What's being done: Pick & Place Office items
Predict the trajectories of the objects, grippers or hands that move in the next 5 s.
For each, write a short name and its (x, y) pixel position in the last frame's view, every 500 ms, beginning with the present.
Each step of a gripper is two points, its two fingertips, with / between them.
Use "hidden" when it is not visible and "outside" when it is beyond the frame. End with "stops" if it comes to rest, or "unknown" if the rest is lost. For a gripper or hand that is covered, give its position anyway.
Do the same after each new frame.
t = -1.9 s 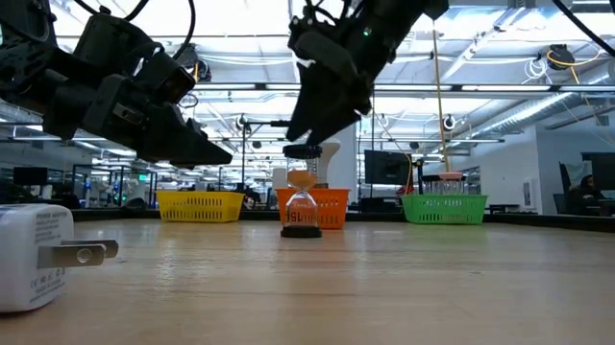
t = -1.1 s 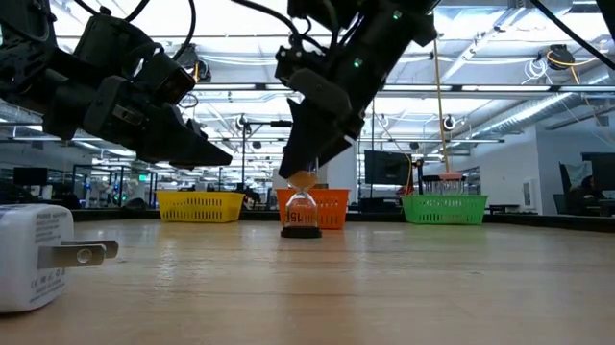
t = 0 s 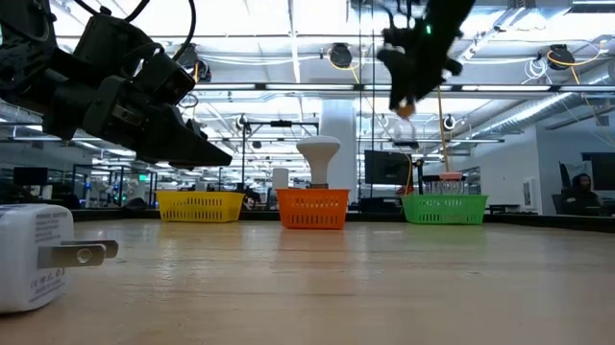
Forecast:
hourglass with orange sand: (405, 119) (413, 151) (417, 170) (419, 177) (422, 191) (423, 196) stops
white power adapter: (40, 257) (40, 257) (40, 257) (40, 257) (40, 257) (40, 257) (40, 257) (40, 257) (40, 257) (66, 244) (131, 211)
robot's left gripper: (229, 159)/(225, 157) (229, 158)/(225, 156) (230, 159)/(227, 157) (230, 159)/(227, 157) (230, 159)/(227, 158) (230, 159)/(227, 158) (219, 175)/(215, 173) (178, 189)/(170, 188) (65, 156)/outside (62, 220)/outside (96, 268)/(16, 289)
robot's right gripper: (392, 105)/(405, 104) (407, 149)/(420, 145) (407, 155)/(419, 150) (407, 158)/(420, 154) (406, 165)/(420, 160) (410, 161)/(424, 154) (397, 120)/(400, 120) (372, 115)/(372, 115) (364, 130)/(364, 130) (362, 124)/(362, 124) (362, 117)/(362, 117)

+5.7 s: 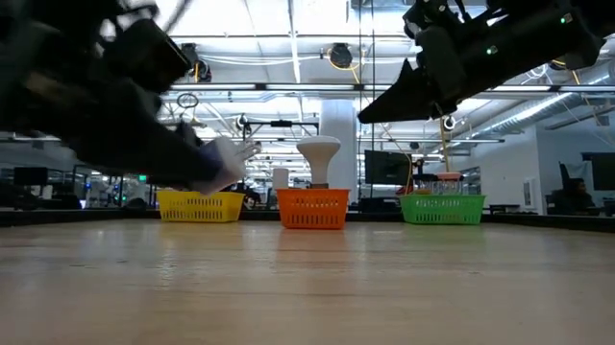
white power adapter: (221, 165) (258, 153) (267, 148) (281, 136) (290, 136) (312, 151) (321, 184) hidden hidden hidden hidden
robot's left gripper: (220, 183)/(202, 176) (266, 159)/(256, 145) (267, 159)/(259, 145) (288, 142)/(280, 127) (290, 146)/(280, 128) (277, 166)/(271, 153) (271, 176)/(268, 170) (270, 176)/(268, 171) (269, 178)/(267, 174) (264, 180)/(261, 178) (226, 163)/(225, 163)
robot's right gripper: (359, 118)/(360, 118) (315, 134)/(318, 132) (281, 141)/(276, 122) (279, 139)/(272, 123) (283, 138)/(280, 127) (308, 157)/(309, 153) (316, 199)/(317, 195) (316, 199)/(318, 196) (314, 184)/(317, 181) (341, 141)/(342, 141) (509, 142)/(509, 142)

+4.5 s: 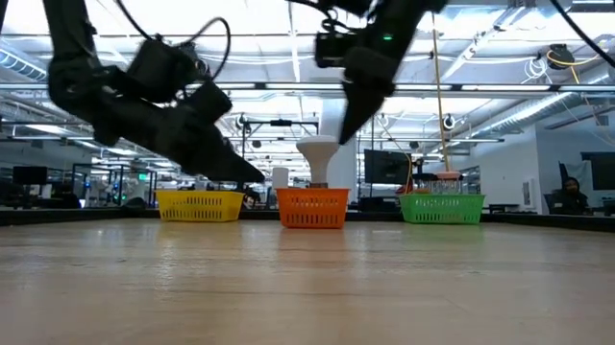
flat red box: hidden hidden hidden hidden hidden hidden (546, 210) (314, 218) (251, 218) (245, 227) (245, 227)
robot's left gripper: (264, 180)/(261, 178) (226, 163)/(225, 163) (214, 159)/(213, 159) (214, 161)/(212, 160) (216, 161)/(215, 161) (217, 165)/(216, 165) (188, 139)/(187, 138) (183, 134)/(182, 133) (182, 135)/(181, 134) (178, 136)/(177, 135) (206, 143)/(205, 142)
robot's right gripper: (341, 141)/(342, 141) (509, 142)/(509, 142) outside outside outside outside (583, 216)/(592, 218) (329, 224)/(338, 225) (272, 227)/(280, 226) (268, 213)/(280, 210) (302, 181)/(303, 181)

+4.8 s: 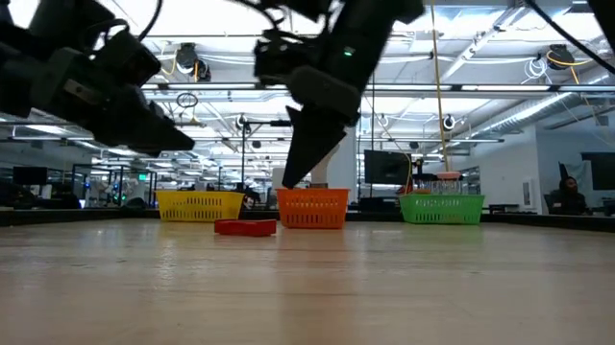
flat red box: (245, 227) (245, 227) (245, 227) (239, 211) (224, 172) (202, 147) (198, 180) hidden hidden hidden hidden
robot's left gripper: (190, 143)/(189, 142) (217, 152)/(213, 150) (255, 191)/(244, 188) (262, 223)/(241, 229) (255, 210)/(247, 211) (207, 148)/(208, 147) (200, 183)/(207, 183) (205, 195)/(213, 195) (226, 149)/(231, 147) (212, 111)/(212, 111) (187, 78)/(187, 78)
robot's right gripper: (287, 184)/(291, 181) (331, 189)/(331, 189) (392, 171)/(392, 171) (399, 165)/(399, 165) (398, 161)/(398, 161) (394, 159)/(394, 159) (375, 151)/(375, 151) (375, 151)/(375, 151) (384, 145)/(384, 145) (433, 124)/(433, 124) (458, 117)/(458, 117)

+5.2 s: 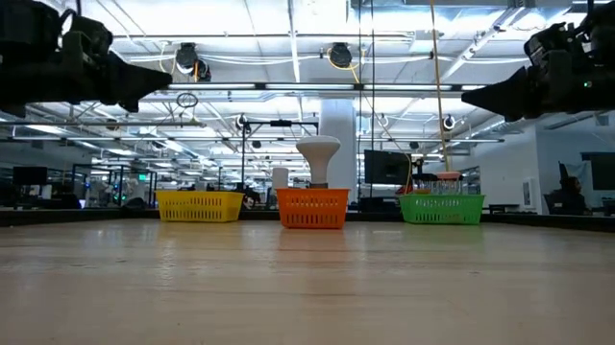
robot's left gripper: (174, 78)/(174, 78) (158, 81)/(158, 81) (164, 80)/(164, 79) (163, 95)/(163, 95) stops
robot's right gripper: (464, 113)/(464, 113) (465, 103)/(465, 103) (464, 113)/(464, 113) (465, 126)/(465, 126) (466, 134)/(466, 134) stops

